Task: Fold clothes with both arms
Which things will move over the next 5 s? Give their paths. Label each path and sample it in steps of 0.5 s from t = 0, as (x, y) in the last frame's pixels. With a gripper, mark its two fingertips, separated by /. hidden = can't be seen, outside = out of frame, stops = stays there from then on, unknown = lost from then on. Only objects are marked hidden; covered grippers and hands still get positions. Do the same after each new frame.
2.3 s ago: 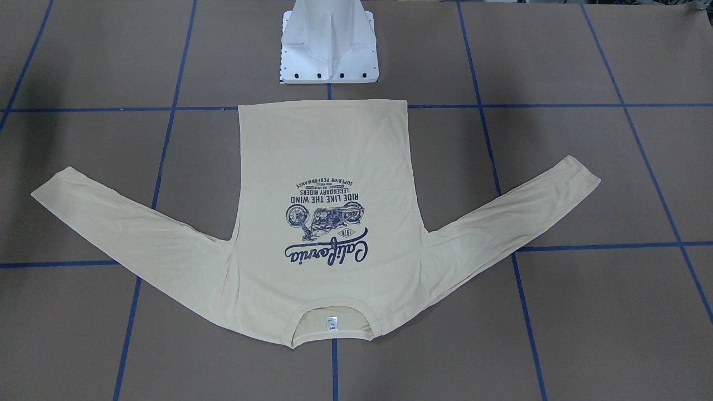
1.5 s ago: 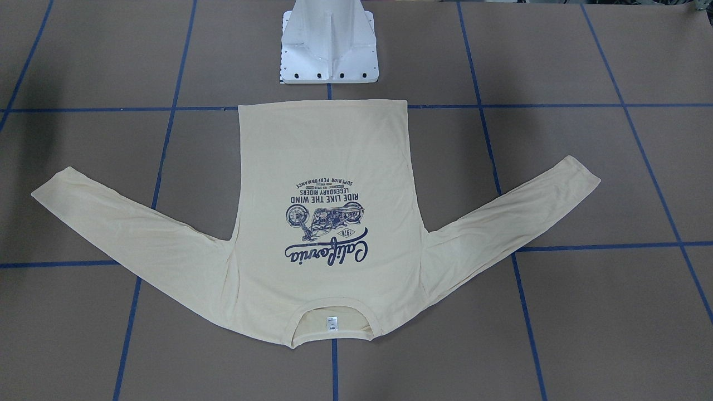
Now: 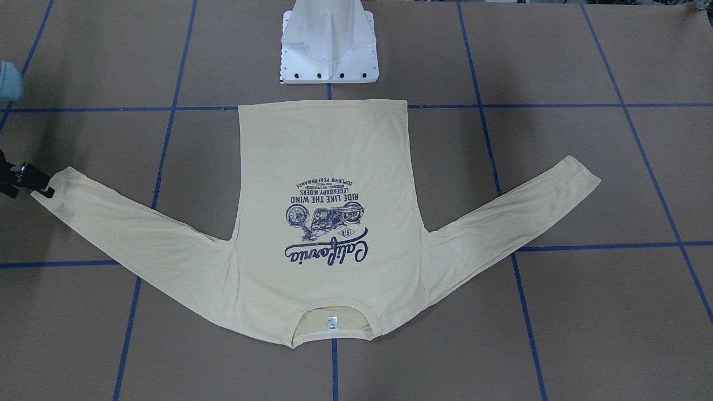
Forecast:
cream long-sleeve shirt: (324, 226) (324, 226) (324, 226) (324, 226) (324, 226) (324, 226) (325, 226) (325, 226) (332, 227) (340, 227) (346, 226)
robot's right gripper: (52, 196)/(18, 196) (48, 192)/(18, 191) (49, 195)/(21, 194) (50, 197)/(21, 196) (48, 196)/(23, 196) (42, 197)/(31, 196) (42, 194)/(42, 194) (65, 197)/(65, 197) (133, 226)/(133, 226) (250, 250)/(250, 250) (360, 242)/(359, 242)

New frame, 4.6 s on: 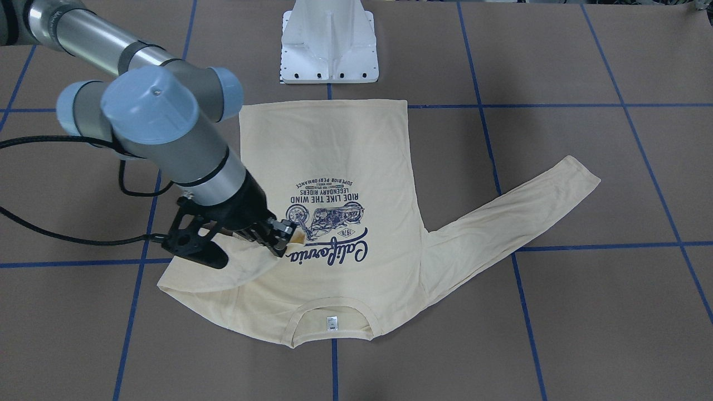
robot's left gripper: outside outside outside outside outside outside/(707, 133) (684, 173)/(647, 162) (637, 180)/(607, 170) (621, 185)/(596, 177) (609, 187)/(590, 180) (605, 186)/(589, 181)
robot's right gripper: (280, 253)/(280, 253) (379, 236)/(379, 236) (412, 219)/(411, 219) (426, 223)/(426, 223) (455, 231)/(435, 233) (464, 226)/(419, 224) (375, 208)/(331, 203) (296, 197)/(257, 191) (276, 197)/(238, 190) (271, 198)/(233, 191) (269, 197)/(231, 190)

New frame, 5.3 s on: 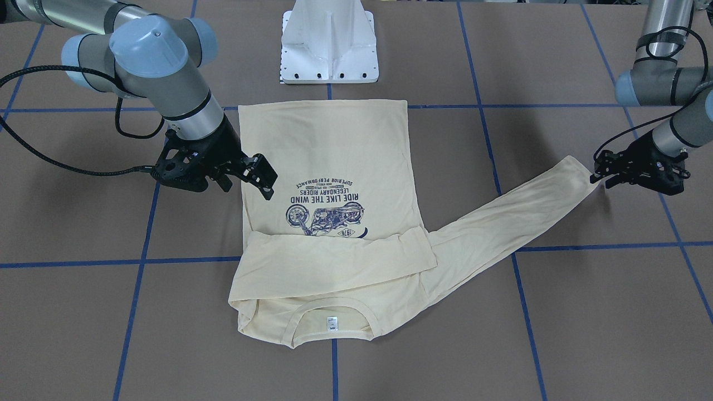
cream long-sleeve shirt: (351, 225) (351, 225) (351, 225) (351, 225) (350, 225) (349, 225) (344, 225) (339, 226) (336, 226) stops
robot's left gripper: (605, 186)/(590, 181) (604, 186)/(590, 181) (603, 185)/(590, 181) (601, 185)/(589, 181) (594, 182)/(594, 182) (574, 175)/(573, 175) (508, 194)/(508, 194) (392, 200)/(392, 200) (299, 214)/(299, 214) (269, 224)/(268, 224) (249, 224)/(249, 224)
robot's right gripper: (269, 197)/(231, 190) (271, 197)/(232, 190) (271, 197)/(233, 190) (271, 196)/(233, 189) (270, 196)/(232, 189) (222, 195)/(183, 189) (160, 200)/(120, 195) (133, 205)/(92, 200) (128, 206)/(87, 201) (127, 206)/(85, 201) (122, 207)/(80, 202)

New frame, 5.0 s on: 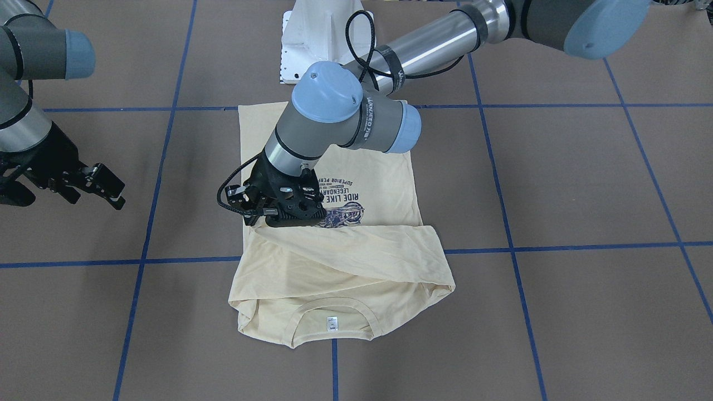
robot's left gripper: (248, 223)/(248, 223) (239, 222)/(234, 222) (253, 213)/(218, 214) (326, 180)/(292, 178) (378, 175)/(346, 170) stops
robot's right gripper: (121, 207)/(79, 202) (117, 206)/(75, 201) (134, 205)/(93, 199) (222, 174)/(189, 163) (258, 133)/(233, 121) (256, 124)/(234, 112) (253, 121)/(232, 109) (254, 117)/(234, 106) (251, 116)/(236, 107) (249, 114)/(239, 108) (241, 109)/(241, 109)

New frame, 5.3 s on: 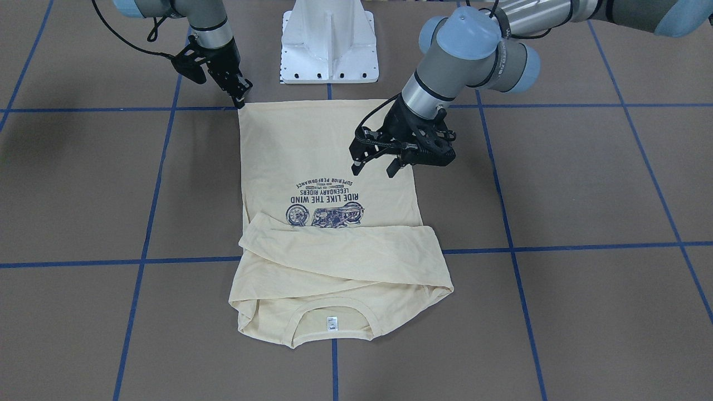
robot's left gripper: (387, 176)/(354, 173) (403, 144)/(374, 146) (420, 114)/(397, 117) (414, 104)/(396, 107) (411, 102)/(395, 105) (409, 103)/(395, 106) (406, 105)/(398, 106) (405, 105)/(404, 105) (411, 103)/(398, 106) (409, 102)/(399, 104) (403, 100)/(403, 100)

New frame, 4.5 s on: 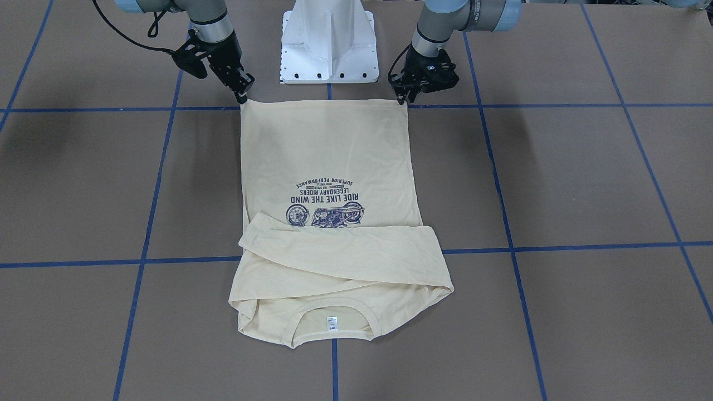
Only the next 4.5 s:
cream long-sleeve shirt: (333, 226) (333, 226) (333, 214) (333, 212) (333, 213) (333, 215) (335, 227) (337, 238) stops
robot's left gripper: (409, 102)/(399, 104) (403, 100)/(403, 100) (404, 85)/(404, 85) (404, 62)/(404, 62) (402, 64)/(402, 64) (404, 113)/(404, 113) (437, 162)/(437, 162) (447, 198)/(447, 198) (456, 242)/(456, 242) (452, 265)/(452, 265)
robot's right gripper: (243, 103)/(243, 103) (243, 103)/(243, 103) (240, 94)/(240, 94) (234, 71)/(234, 71) (232, 75)/(232, 74) (230, 134)/(229, 134) (223, 192)/(223, 192) (224, 240)/(224, 239) (232, 273)/(231, 273) (242, 292)/(242, 292)

